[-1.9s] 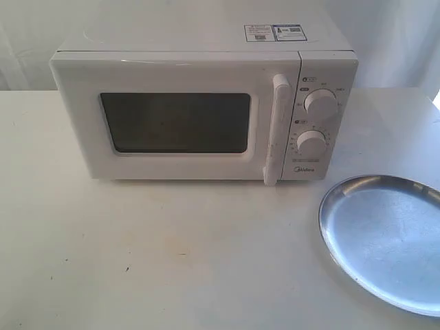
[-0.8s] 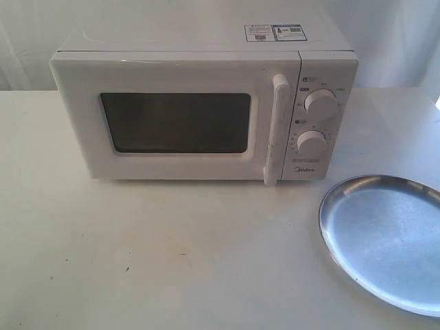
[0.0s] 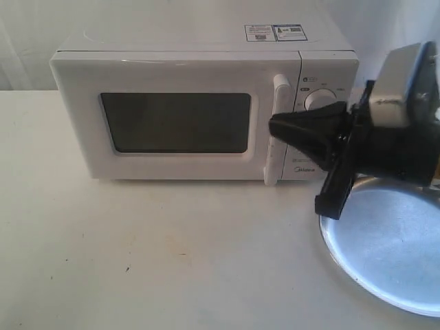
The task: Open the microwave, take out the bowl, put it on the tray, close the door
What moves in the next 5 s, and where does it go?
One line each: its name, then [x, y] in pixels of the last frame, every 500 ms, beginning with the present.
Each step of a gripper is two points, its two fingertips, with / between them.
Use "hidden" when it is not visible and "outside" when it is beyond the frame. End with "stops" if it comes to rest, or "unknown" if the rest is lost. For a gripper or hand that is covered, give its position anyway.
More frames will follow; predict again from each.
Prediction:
white microwave door: [177, 117] [177, 117] [177, 117] [177, 117] [177, 117] [176, 117] [175, 132] [176, 132] [177, 135] [175, 140] [172, 145]
black robot gripper: [269, 126]/[272, 120] [296, 167]/[296, 162] [299, 142]/[300, 138] [273, 144]/[285, 131] [254, 148]/[270, 129] [250, 148]/[266, 129] [237, 179]/[241, 166] [241, 179]/[245, 168] [248, 188]/[252, 177] [283, 136]/[287, 125] [318, 83]/[322, 72]

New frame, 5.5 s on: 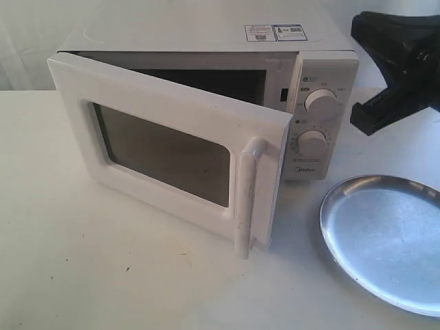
white microwave door: [170, 150] [147, 169] [63, 194] [42, 199] stops
beige bowl: hidden [184, 120] [184, 120] [184, 120] [184, 120] [188, 123] [313, 200] hidden [361, 210] stops
black robot gripper: [353, 31]/[356, 20] [257, 128]/[259, 120] [227, 136]/[229, 130] [174, 111]/[198, 97] [154, 131]/[180, 113] [161, 139]/[176, 127] [283, 200]/[291, 193] [325, 211]/[333, 206] [307, 207]/[318, 200] [222, 174]/[243, 156] [121, 178]/[134, 162]

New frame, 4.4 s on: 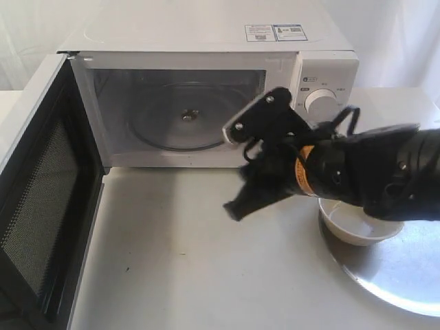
white microwave door: [40, 199] [42, 200] [44, 201] [95, 169] [177, 117] stops
black robot gripper: [242, 173]/[265, 155] [141, 177]/[156, 160] [40, 181]/[47, 166] [55, 153]/[63, 141] [148, 103]/[162, 96] [234, 63]/[249, 54] [328, 60]/[342, 50] [406, 148]/[408, 138] outside outside outside

